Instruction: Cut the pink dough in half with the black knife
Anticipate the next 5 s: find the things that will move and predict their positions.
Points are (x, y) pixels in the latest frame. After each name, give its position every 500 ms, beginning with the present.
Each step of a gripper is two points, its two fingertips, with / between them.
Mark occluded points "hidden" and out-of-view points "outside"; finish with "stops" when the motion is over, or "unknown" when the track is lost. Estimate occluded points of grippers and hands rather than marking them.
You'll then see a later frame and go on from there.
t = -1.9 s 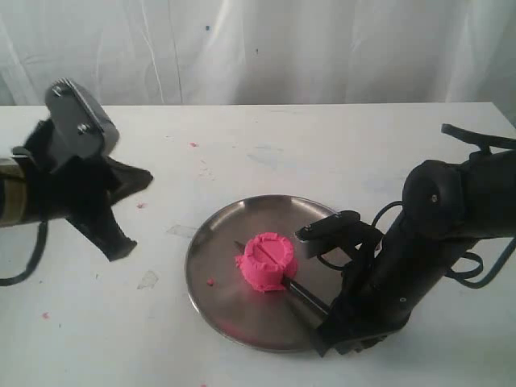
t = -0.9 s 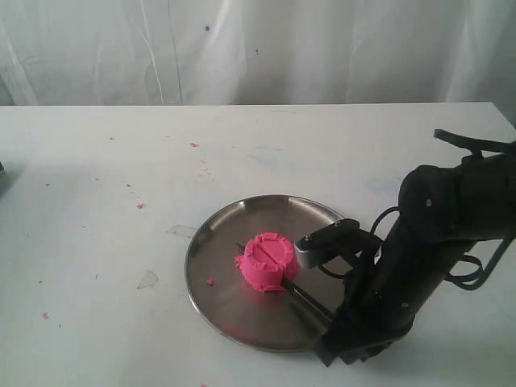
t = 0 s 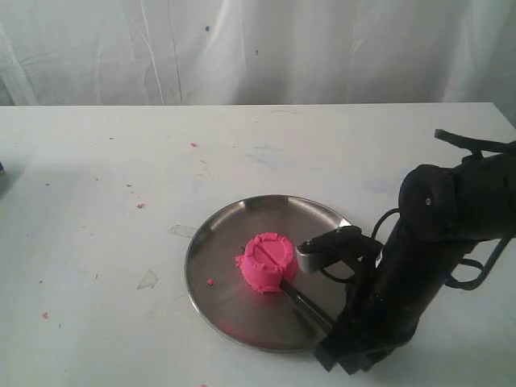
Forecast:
black knife: (298, 297) (298, 306) (293, 314) (296, 304) (302, 295) (308, 287) (308, 264) (322, 164) (333, 219) (326, 227) (320, 235)
pink dough half: (260, 268) (256, 275) (248, 283) stops
pink dough half: (275, 257) (275, 257) (272, 259) (272, 259) (277, 256) (283, 253) (288, 251) stops
robot's right gripper: (345, 372)/(357, 363) outside/(364, 380) outside (343, 384)/(354, 375) (357, 368)/(369, 359) (362, 364)/(374, 355) (351, 339)/(363, 331) (345, 232)/(359, 225) (359, 279)/(372, 274) (349, 289)/(362, 284) (347, 287)/(361, 281)

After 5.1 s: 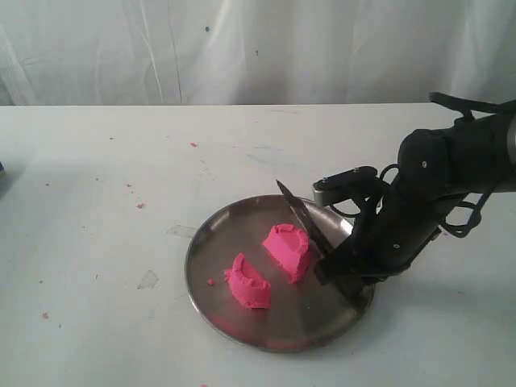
robot's right gripper: (346, 287)/(362, 280) (349, 280)/(363, 273) (464, 219)/(464, 219) outside outside outside outside outside stops

